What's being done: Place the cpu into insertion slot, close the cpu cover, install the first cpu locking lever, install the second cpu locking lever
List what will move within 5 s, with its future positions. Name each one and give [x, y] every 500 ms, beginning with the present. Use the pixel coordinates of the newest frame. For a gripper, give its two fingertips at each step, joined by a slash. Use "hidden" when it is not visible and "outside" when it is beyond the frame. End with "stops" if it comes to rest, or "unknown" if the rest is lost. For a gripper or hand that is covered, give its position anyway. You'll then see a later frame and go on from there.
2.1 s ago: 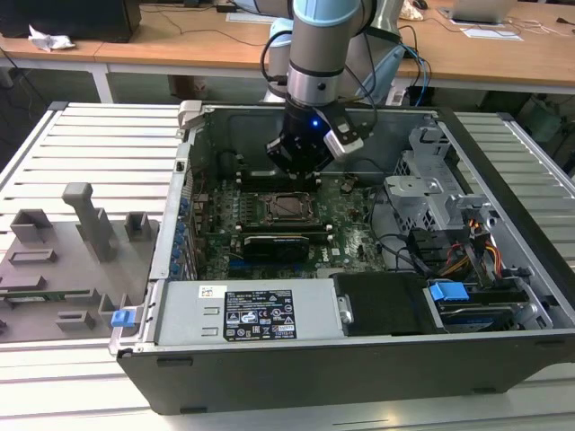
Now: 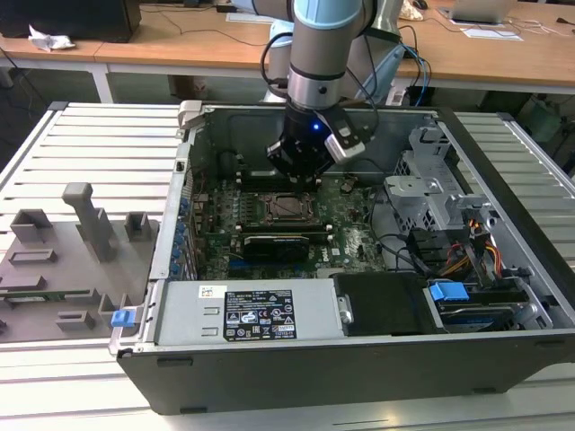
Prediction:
gripper: [299, 193]/[299, 193] [299, 194]/[299, 194] [299, 194]/[299, 194] [300, 190]/[300, 190] [301, 181]/[301, 181] [302, 182]/[302, 182] [303, 182]/[302, 182] [304, 188]/[303, 188] [304, 189]/[303, 189] [304, 194]/[304, 194] [305, 198]/[304, 198]

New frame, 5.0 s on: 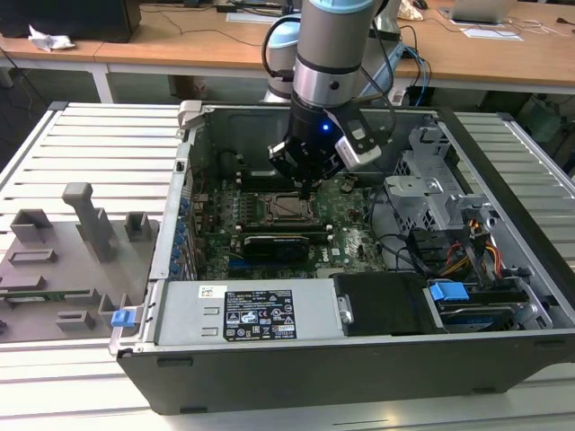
second metal cpu locking lever: [287, 210] [287, 210] [287, 210] [287, 210] [287, 212] [287, 213] [287, 215] [287, 217] [286, 219] stops
gripper: [305, 198]/[304, 198] [305, 202]/[305, 202] [303, 209]/[302, 209] [297, 213]/[297, 213] [283, 215]/[283, 215] [279, 218]/[279, 218] [277, 217]/[277, 217] [272, 218]/[272, 218] [271, 221]/[271, 221] stops

